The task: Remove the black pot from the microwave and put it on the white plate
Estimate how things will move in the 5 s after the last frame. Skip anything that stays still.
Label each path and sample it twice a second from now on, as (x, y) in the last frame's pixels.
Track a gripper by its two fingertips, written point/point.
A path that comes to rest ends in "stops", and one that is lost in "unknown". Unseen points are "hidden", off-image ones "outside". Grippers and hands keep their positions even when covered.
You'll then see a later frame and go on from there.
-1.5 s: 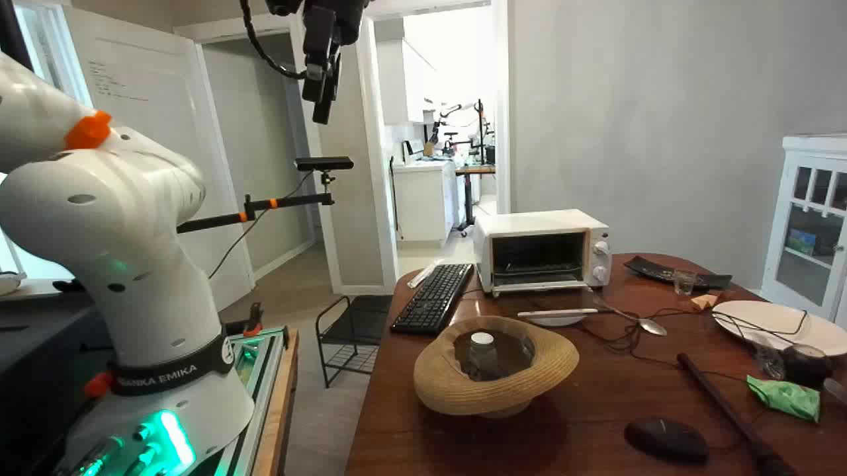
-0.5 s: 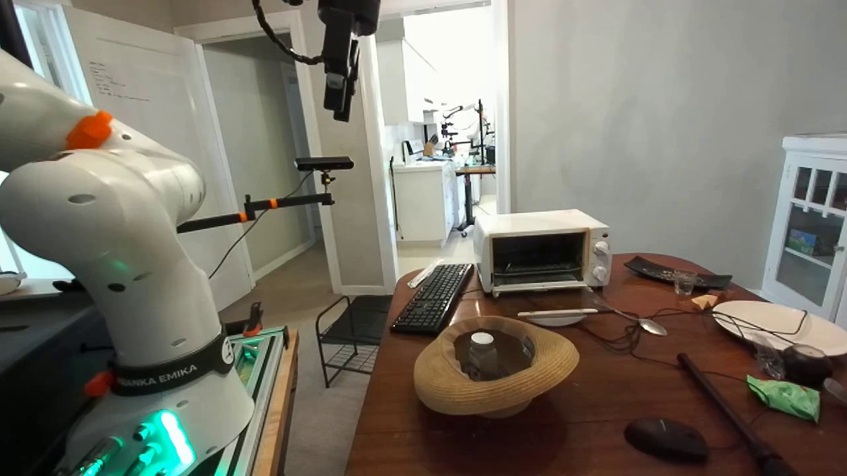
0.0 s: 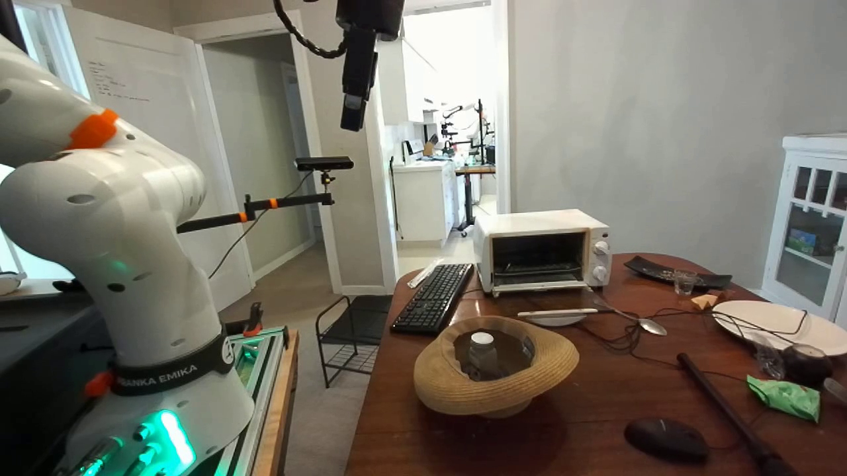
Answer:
gripper: (351, 131)/(355, 129) (351, 131)/(355, 129) (351, 131)/(355, 129) (386, 162)/(384, 149) (457, 239)/(442, 199) (481, 269)/(470, 228) (484, 262)/(473, 222) (503, 294)/(496, 249) (510, 297)/(502, 260) (521, 279)/(516, 245) (532, 280)/(527, 246)

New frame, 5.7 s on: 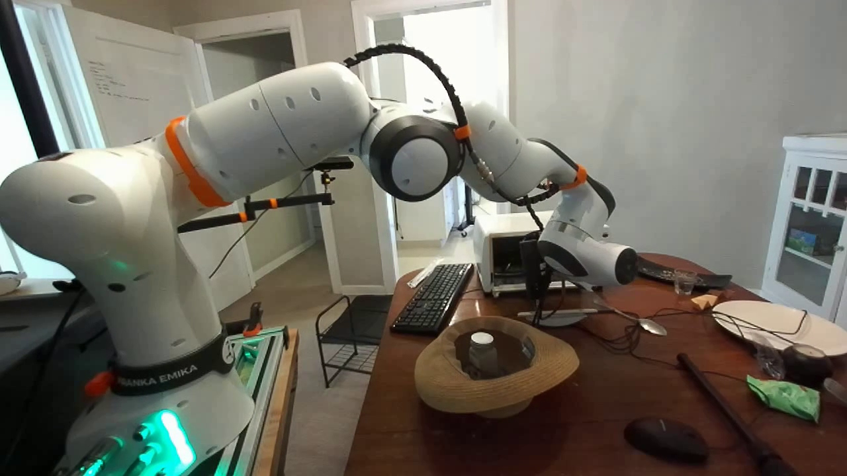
gripper: (521, 266)/(518, 247) (523, 265)/(520, 248) (524, 267)/(521, 254) (527, 263)/(525, 253) (525, 261)/(523, 253) (519, 260)/(517, 253) (517, 257)/(517, 257) (531, 253)/(531, 253) (542, 242)/(542, 241) (527, 257)/(527, 257) (518, 255)/(518, 255)

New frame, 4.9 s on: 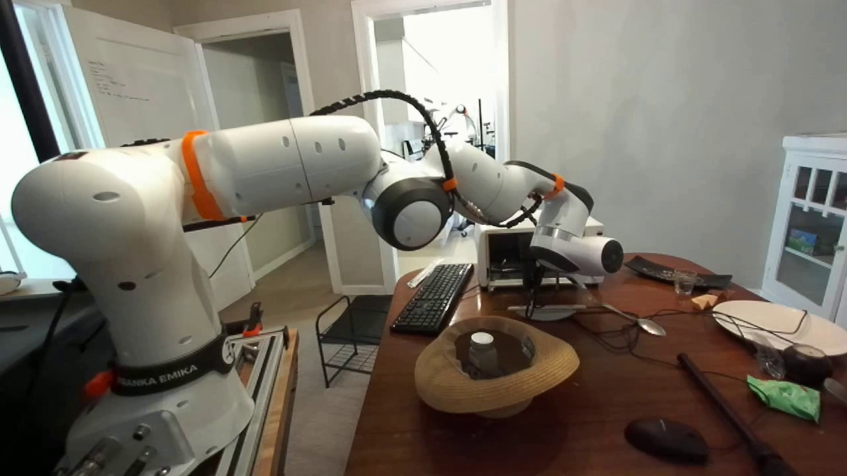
gripper: (519, 256)/(519, 256) (525, 262)/(523, 252) (528, 267)/(521, 242) (519, 260)/(515, 248) (519, 258)/(517, 250) (520, 261)/(518, 255) (519, 259)/(517, 255) (519, 257)/(518, 256) (535, 257)/(535, 255) (544, 244)/(543, 242) (538, 242)/(538, 241)

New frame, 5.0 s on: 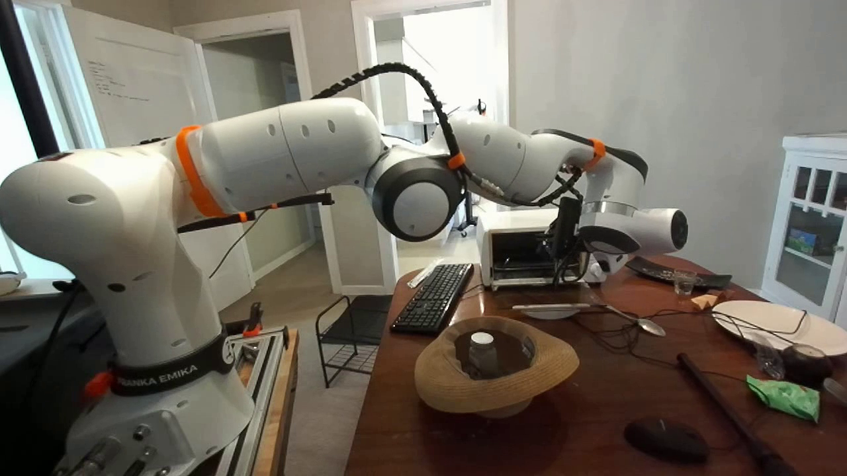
small black pot: (529, 247) (544, 247) (586, 243) (613, 245) hidden hidden hidden (685, 239) (701, 232) stops
gripper: (538, 242)/(538, 241) (550, 248)/(550, 247) (571, 248)/(571, 246) (593, 244)/(592, 242) (599, 249)/(598, 248) (616, 248)/(616, 247) (625, 250)/(625, 248) (642, 245)/(641, 243) (649, 237)/(649, 235) stops

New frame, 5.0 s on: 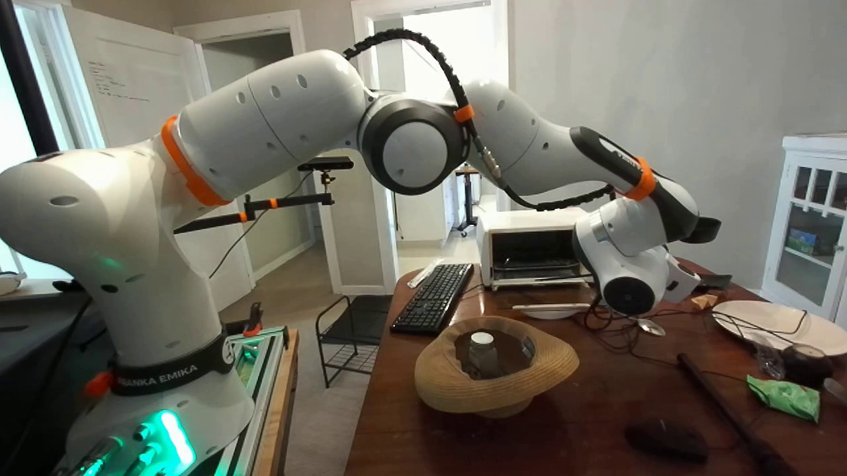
small black pot: (699, 230) (693, 233) (659, 241) (654, 247) (669, 243) (706, 245) (724, 262) (729, 285) (735, 308) stops
gripper: (650, 238)/(650, 236) (647, 240)/(646, 238) (620, 243)/(620, 242) (613, 248)/(612, 246) (632, 240)/(631, 238) (651, 240)/(651, 238) (712, 264)/(712, 262) (688, 283)/(688, 281) (687, 288)/(688, 286) (683, 295)/(688, 283) (678, 305)/(692, 273)

